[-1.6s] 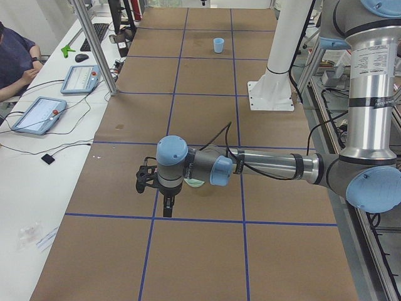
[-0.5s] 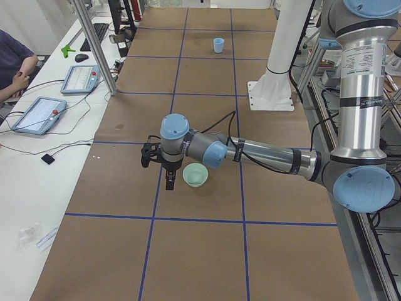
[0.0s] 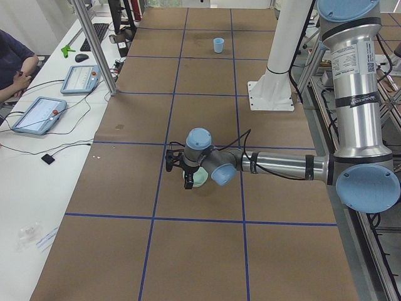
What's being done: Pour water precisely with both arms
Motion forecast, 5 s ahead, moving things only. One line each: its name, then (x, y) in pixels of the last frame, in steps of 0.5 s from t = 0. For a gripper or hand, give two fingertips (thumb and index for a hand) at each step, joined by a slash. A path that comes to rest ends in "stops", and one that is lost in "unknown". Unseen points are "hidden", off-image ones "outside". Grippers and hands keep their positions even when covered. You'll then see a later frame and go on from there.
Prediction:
pale green bowl: (195, 175) (195, 175) (195, 174) (189, 158) (183, 142) (182, 123) (183, 103) (184, 87) (186, 88) (188, 90) (190, 91)
robot's left gripper: (186, 186)/(186, 168) (192, 194)/(191, 177) (196, 194)/(196, 179) (196, 185)/(196, 184) (190, 160)/(190, 160) (179, 121)/(179, 120) (184, 95)/(183, 95) (189, 94)/(189, 94) (193, 96)/(193, 96) (193, 98)/(191, 94) (188, 92)/(183, 81)
robot's right gripper: (203, 4)/outside (203, 4)/outside (203, 4)/outside (202, 4)/outside (202, 3)/outside (202, 3)/outside (202, 3)/outside (203, 3)/outside (203, 3)/outside (202, 3)/outside outside

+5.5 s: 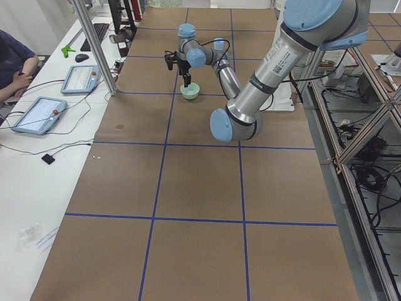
robot's right gripper: outside outside outside (215, 3)/outside (217, 15)/(223, 7) (224, 24)/(230, 15) (228, 32)/(235, 24) (227, 39)/(234, 31) (226, 46)/(232, 38) (222, 50)/(228, 42) (219, 49)/(225, 42)

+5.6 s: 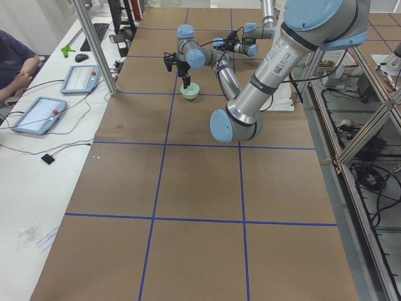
light blue cup: (219, 45) (217, 45) (216, 44) (210, 41) (203, 38) (198, 38) (193, 41) (189, 43) (189, 47) (192, 53) (196, 58)
robot's left gripper: (185, 89)/(180, 78) (185, 89)/(180, 78) (185, 89)/(180, 78) (185, 89)/(180, 78) (184, 88)/(179, 77) (177, 91)/(174, 80) (169, 98)/(167, 87) (165, 101)/(164, 90) (160, 106)/(159, 95) (159, 109)/(158, 97) (158, 110)/(158, 98)
robot's right gripper: (215, 48)/(221, 41) (213, 49)/(219, 43) (212, 48)/(217, 42) (208, 44)/(213, 38) (200, 40)/(205, 34) (194, 46)/(197, 39) (191, 49)/(192, 42) (186, 51)/(185, 45) (188, 57)/(184, 52) (193, 62)/(187, 57) (199, 68)/(191, 64)

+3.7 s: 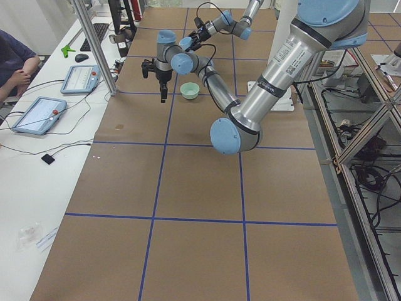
light blue cup: (187, 44) (190, 49) (194, 55) (196, 60) (196, 64) (195, 69) (193, 72) (192, 73) hidden hidden hidden
robot's left gripper: (163, 103)/(162, 92) (159, 107)/(159, 96) (159, 109)/(158, 97) (157, 110)/(157, 98) (154, 112)/(155, 100) (155, 118)/(155, 106) (156, 121)/(156, 109) stops
robot's right gripper: (186, 53)/(184, 47) (190, 60)/(185, 55) (196, 64)/(189, 60) (200, 71)/(192, 67) (200, 77)/(192, 72) (201, 80)/(193, 76) (198, 80)/(190, 75) (197, 81)/(189, 76) (197, 83)/(189, 78) (198, 82)/(190, 78) (200, 81)/(191, 76)

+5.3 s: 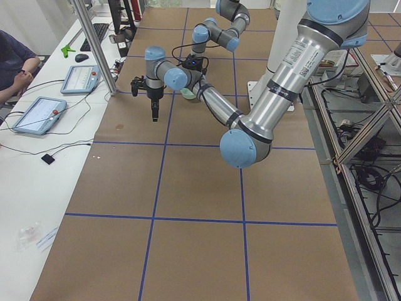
light blue cup: hidden hidden hidden (190, 64) (191, 42) (192, 21) (195, 13) (198, 19) (201, 25) (205, 27) (209, 29)
human hand on the left: (23, 72)/(31, 77) (23, 72)/(31, 77) (23, 73)/(31, 77) (23, 73)/(31, 77) (23, 73)/(32, 77) (23, 73)/(32, 76) (21, 62)/(30, 66) (17, 41)/(25, 48) (13, 21)/(21, 30) (13, 19)/(20, 21) (12, 16)/(19, 13)
human hand on the right: (21, 75)/(19, 81) (20, 75)/(18, 81) (20, 74)/(18, 80) (19, 74)/(18, 80) (20, 74)/(18, 80) (20, 74)/(18, 80) (22, 66)/(21, 73) (25, 51)/(29, 59) (29, 36)/(36, 46) (28, 34)/(36, 43) (26, 33)/(36, 41)
robot's left gripper: (155, 121)/(155, 110) (155, 121)/(155, 110) (155, 121)/(155, 109) (156, 119)/(156, 108) (157, 115)/(157, 103) (159, 112)/(158, 100) stops
robot's right gripper: (199, 81)/(190, 76) (199, 82)/(190, 78) (199, 81)/(190, 77) (196, 70)/(189, 65) (187, 42)/(184, 35) (190, 22)/(191, 14) (192, 20)/(197, 14) (194, 27)/(200, 22) (199, 29)/(205, 25) (204, 31)/(210, 27) (207, 32)/(214, 28)

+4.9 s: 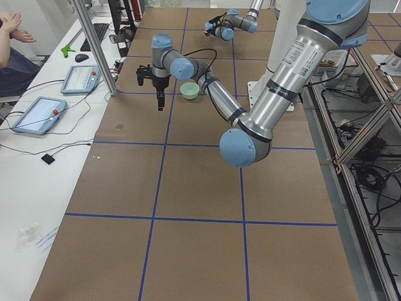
human hand on the left: (13, 16)/(19, 13) (8, 15)/(18, 12) (7, 17)/(18, 15) (10, 24)/(20, 26) (13, 31)/(22, 38) (12, 35)/(20, 42) (11, 37)/(17, 44) (10, 39)/(17, 46) (9, 39)/(16, 45) (8, 41)/(14, 48) (8, 42)/(14, 49)
human hand on the right: (27, 33)/(36, 41) (22, 34)/(31, 42) (18, 34)/(23, 42) (12, 32)/(13, 38) (7, 30)/(3, 35) outside outside outside outside outside outside
robot's left gripper: (160, 111)/(159, 99) (161, 110)/(160, 98) (161, 110)/(160, 98) (161, 110)/(160, 98) (161, 110)/(160, 98) (161, 110)/(160, 98) (162, 110)/(161, 98) (163, 108)/(162, 96) (166, 106)/(165, 94) (173, 101)/(171, 89) (184, 96)/(182, 84)
robot's right gripper: (207, 32)/(214, 28) (208, 32)/(215, 28) (208, 32)/(215, 28) (208, 31)/(217, 27) (208, 32)/(217, 27) (209, 30)/(218, 25) (209, 26)/(218, 21) (205, 16)/(215, 10) (192, 3)/outside outside (177, 1)/outside

